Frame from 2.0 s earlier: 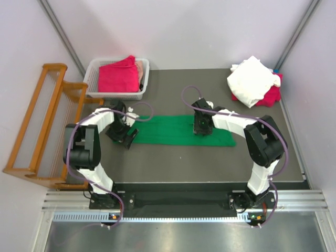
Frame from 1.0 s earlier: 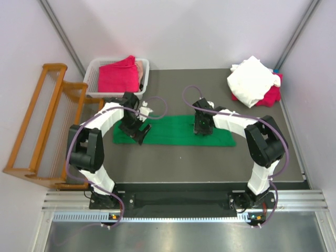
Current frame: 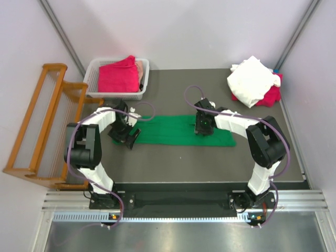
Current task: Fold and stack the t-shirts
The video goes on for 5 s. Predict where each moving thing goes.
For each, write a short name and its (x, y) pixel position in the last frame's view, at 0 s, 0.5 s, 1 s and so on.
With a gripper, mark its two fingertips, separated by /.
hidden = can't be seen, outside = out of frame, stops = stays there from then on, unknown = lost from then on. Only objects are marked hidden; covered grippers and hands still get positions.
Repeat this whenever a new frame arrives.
robot's left gripper: (118, 142)/(130, 150) (97, 143)/(111, 149) (119, 130)/(131, 139) (119, 146)/(131, 154) (113, 144)/(126, 152) (112, 132)/(125, 140) (120, 140)/(132, 149) (115, 144)/(127, 152) (97, 134)/(111, 141) (110, 136)/(123, 145) (113, 149)/(126, 157)

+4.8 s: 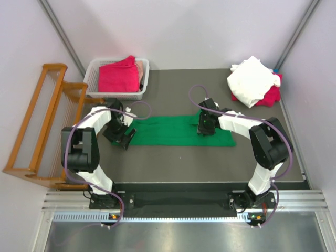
robot's left gripper: (113, 142)/(126, 151) (102, 143)/(116, 149) (122, 120)/(135, 127) (126, 134)/(138, 140) (125, 132)/(138, 138) (125, 134)/(138, 140) (125, 135)/(138, 141) (125, 123)/(138, 130) (125, 128)/(138, 135) (122, 127)/(135, 133) (118, 129)/(131, 135)
robot's right gripper: (199, 133)/(204, 134) (201, 133)/(205, 134) (203, 131)/(208, 132) (200, 125)/(205, 125) (198, 125)/(203, 126) (192, 116)/(196, 116) (195, 108)/(199, 109) (209, 132)/(214, 133) (211, 132)/(216, 133) (212, 138)/(217, 139) (213, 136)/(217, 137)

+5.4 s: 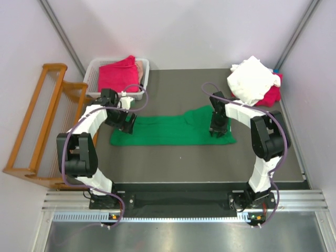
green t-shirt: (175, 128) (175, 127) (174, 125) (173, 124) (173, 124) (173, 124) (173, 124) (173, 124) (172, 124) (170, 124) (167, 123)
robot's left gripper: (118, 127)/(131, 134) (118, 134)/(132, 141) (121, 139)/(132, 150) (128, 138)/(138, 150) (126, 132)/(138, 142) (124, 131)/(136, 140) (123, 130)/(136, 138) (121, 134)/(134, 140) (120, 134)/(133, 140) (124, 139)/(136, 149) (129, 142)/(140, 153)
robot's right gripper: (213, 135)/(217, 136) (212, 132)/(216, 134) (205, 117)/(209, 118) (204, 117)/(208, 118) (206, 110)/(211, 111) (206, 119)/(210, 120) (207, 121)/(211, 122) (207, 122)/(211, 122) (207, 122)/(211, 123) (205, 119)/(209, 120) (198, 110)/(202, 111)

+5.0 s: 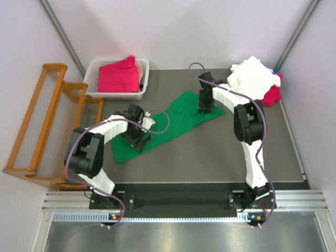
robot's left gripper: (129, 141)/(139, 152) (139, 144)/(148, 156) (153, 150)/(160, 163) (130, 124)/(142, 134) (123, 143)/(134, 152) (117, 143)/(129, 152) (120, 143)/(131, 152) (135, 145)/(144, 157) (152, 142)/(159, 154) (152, 144)/(160, 156) (126, 137)/(137, 145)
robot's right gripper: (200, 112)/(203, 112) (193, 103)/(197, 103) (191, 101)/(195, 102) (190, 98)/(196, 98) (191, 115)/(196, 115) (188, 107)/(194, 107) (187, 108)/(192, 109) (199, 104)/(204, 105) (197, 100)/(201, 101) (195, 100)/(201, 102) (191, 102)/(201, 102)

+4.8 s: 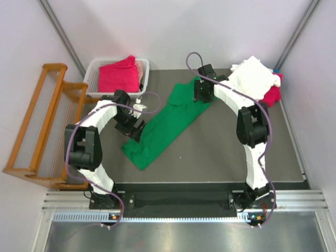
robot's left gripper: (128, 135)/(139, 143) (126, 140)/(136, 148) (124, 143)/(135, 151) (123, 148)/(135, 155) (128, 149)/(138, 158) (133, 152)/(142, 163) (123, 150)/(135, 157) (125, 150)/(137, 157) (123, 148)/(135, 156) (127, 150)/(127, 150) (120, 149)/(133, 156)
robot's right gripper: (194, 101)/(202, 102) (190, 134)/(199, 132) (194, 145)/(203, 143) (196, 146)/(205, 143) (198, 148)/(205, 146) (201, 150)/(206, 148) stops

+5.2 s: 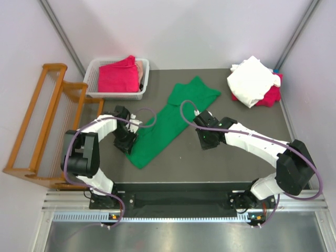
green t-shirt: (172, 119) (175, 117) (179, 116) (180, 117) (180, 116) (180, 115) (183, 113) (188, 111) (189, 111) (186, 114) (180, 124)
robot's left gripper: (125, 153)/(130, 155) (133, 155)/(133, 155) (151, 164)/(151, 164) (149, 163)/(149, 163) (152, 160)/(152, 160) (152, 160)/(152, 160) (161, 156)/(161, 156) (181, 157)/(181, 157) (191, 159)/(191, 159) (177, 146)/(177, 146) (164, 145)/(166, 155)
robot's right gripper: (203, 148)/(205, 148) (203, 148)/(205, 148) (204, 147)/(206, 146) (206, 141)/(211, 140) (194, 108)/(201, 108) (199, 107)/(205, 108) (199, 102)/(205, 103) (201, 96)/(206, 96) (197, 94)/(202, 95) (184, 102)/(194, 101) (186, 109)/(199, 107)

